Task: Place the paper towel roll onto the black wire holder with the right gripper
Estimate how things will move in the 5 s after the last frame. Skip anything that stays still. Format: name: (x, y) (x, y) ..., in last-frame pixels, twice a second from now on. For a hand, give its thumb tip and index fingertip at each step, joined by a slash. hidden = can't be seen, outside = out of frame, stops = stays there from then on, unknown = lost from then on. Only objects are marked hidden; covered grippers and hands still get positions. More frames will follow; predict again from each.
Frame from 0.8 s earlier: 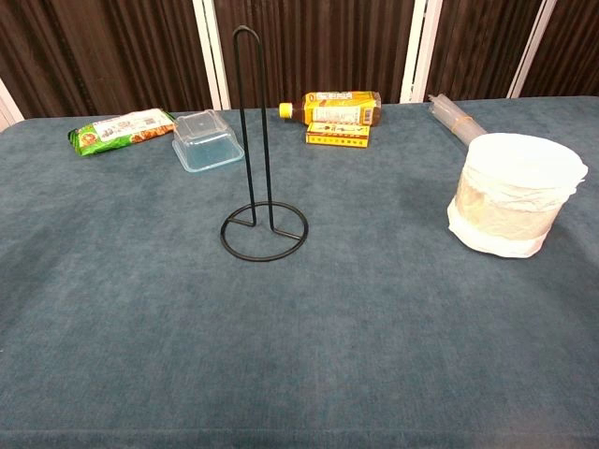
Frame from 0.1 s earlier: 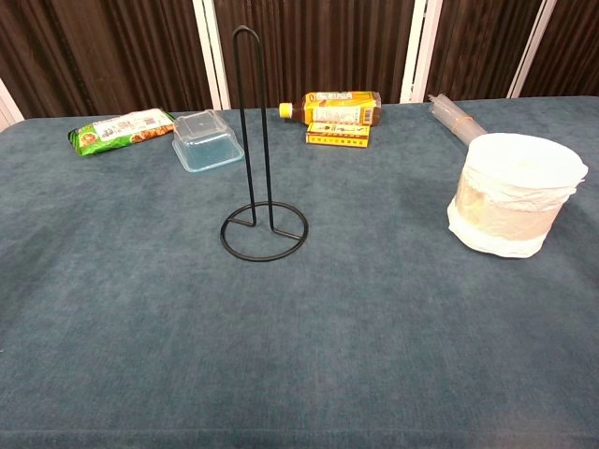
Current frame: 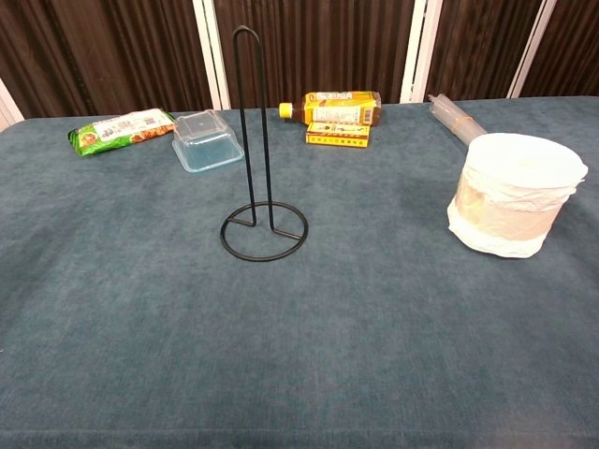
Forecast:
white paper towel roll: (512, 194) (511, 193) (506, 193) (499, 186) (483, 126) (433, 23) (333, 0) (262, 0) (234, 8) (238, 33) (249, 121)
right robot hand: outside outside (540, 199)/(521, 132) (522, 193)/(515, 128) (512, 122)/(503, 76) (498, 5)/(482, 0) outside outside (236, 0)/(243, 0) (239, 11)/(248, 0) (279, 25)/(280, 0)

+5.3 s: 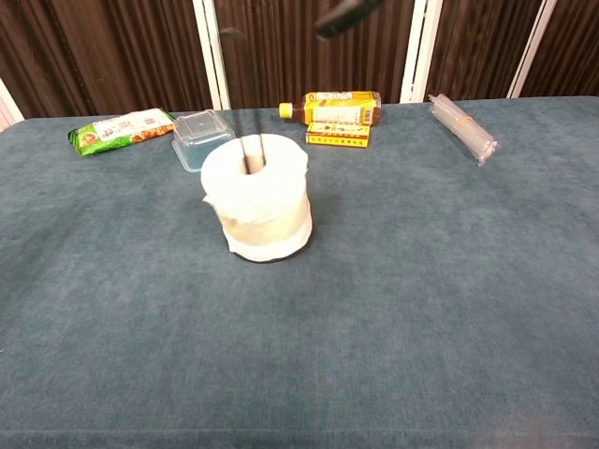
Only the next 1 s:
white paper towel roll: (257, 195) (270, 195) (270, 195)
right robot hand: (317, 31)/(309, 0) (562, 143)/(504, 16) outside

